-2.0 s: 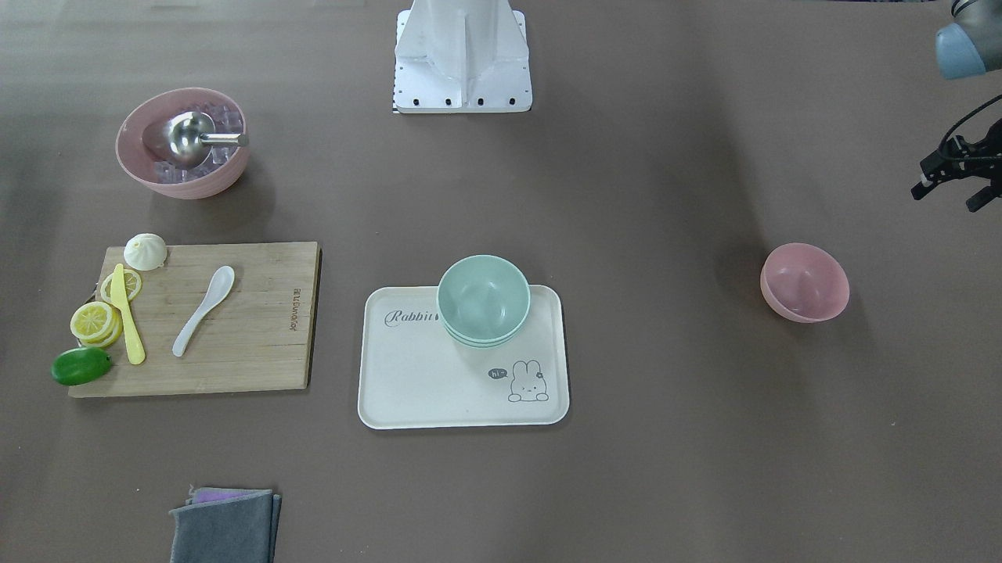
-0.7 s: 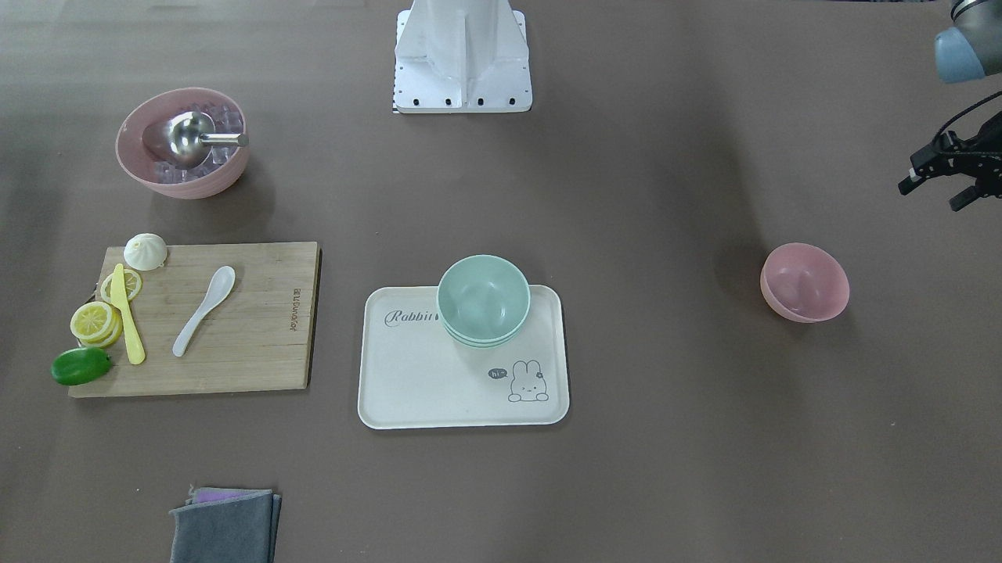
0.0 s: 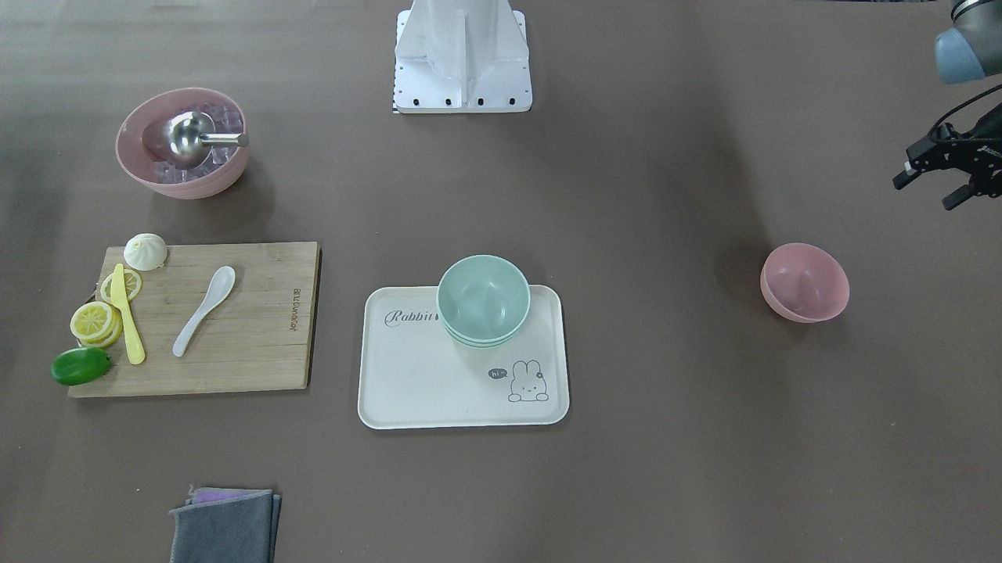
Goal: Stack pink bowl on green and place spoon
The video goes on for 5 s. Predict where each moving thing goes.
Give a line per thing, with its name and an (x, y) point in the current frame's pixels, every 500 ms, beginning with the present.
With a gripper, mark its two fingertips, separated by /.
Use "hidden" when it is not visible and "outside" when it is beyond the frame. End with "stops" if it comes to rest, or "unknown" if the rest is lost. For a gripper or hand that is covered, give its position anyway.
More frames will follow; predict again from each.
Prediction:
small pink bowl: (805, 283) (805, 283) (805, 283) (760, 290) (714, 298) (654, 301) (566, 295) (479, 288) (483, 293) stops
robot's left gripper: (944, 206)/(897, 187) (907, 218)/(863, 204) (869, 265)/(829, 255) (846, 279)/(818, 272) (808, 294)/(806, 293) (666, 310)/(664, 309) (555, 297)/(552, 297) (523, 286)/(520, 286) (530, 282)/(501, 281) (546, 277)/(493, 275) (547, 278)/(493, 275)
robot's right gripper: outside outside outside outside (67, 292)/(7, 315) (193, 304)/(140, 315) (210, 302)/(164, 306) (209, 300)/(169, 302) (212, 302)/(177, 303) (225, 315)/(181, 314) (219, 326)/(187, 325)

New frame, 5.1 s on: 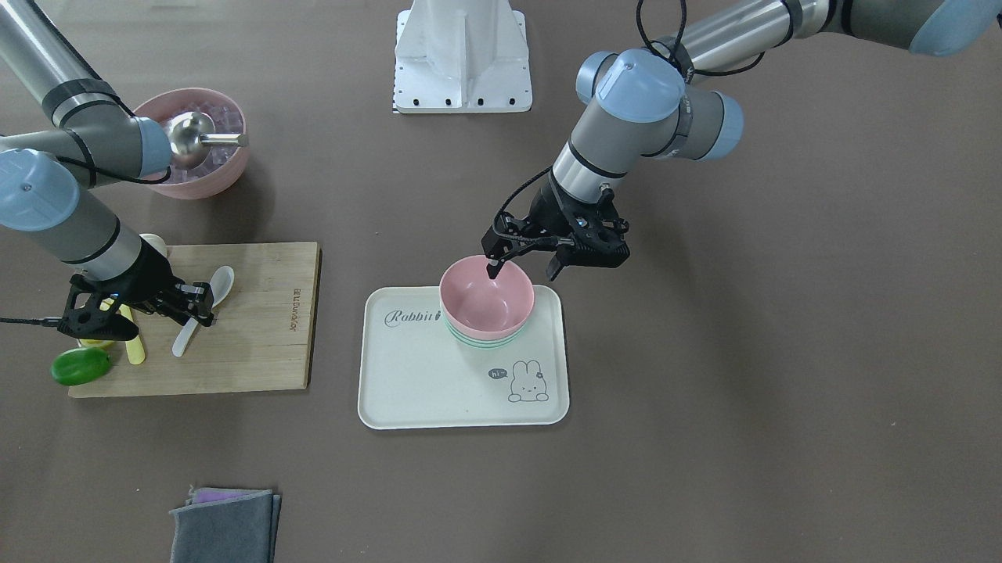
white spoon: (205, 308) (221, 306) (312, 310) (403, 314) (476, 317) stops
robot's left gripper: (547, 278)/(493, 275) (555, 275)/(502, 271) (637, 248)/(586, 237) (695, 259)/(644, 247) (705, 260)/(653, 249) (797, 272)/(742, 259) (956, 244)/(903, 225) (996, 209)/(946, 194) outside/(955, 198) outside/(966, 201) outside/(966, 199)
robot's right gripper: (212, 325)/(189, 324) (225, 321)/(215, 321) (390, 305)/(380, 304) (468, 302)/(458, 300) (464, 300)/(423, 293) (167, 333)/(104, 336) outside outside stops

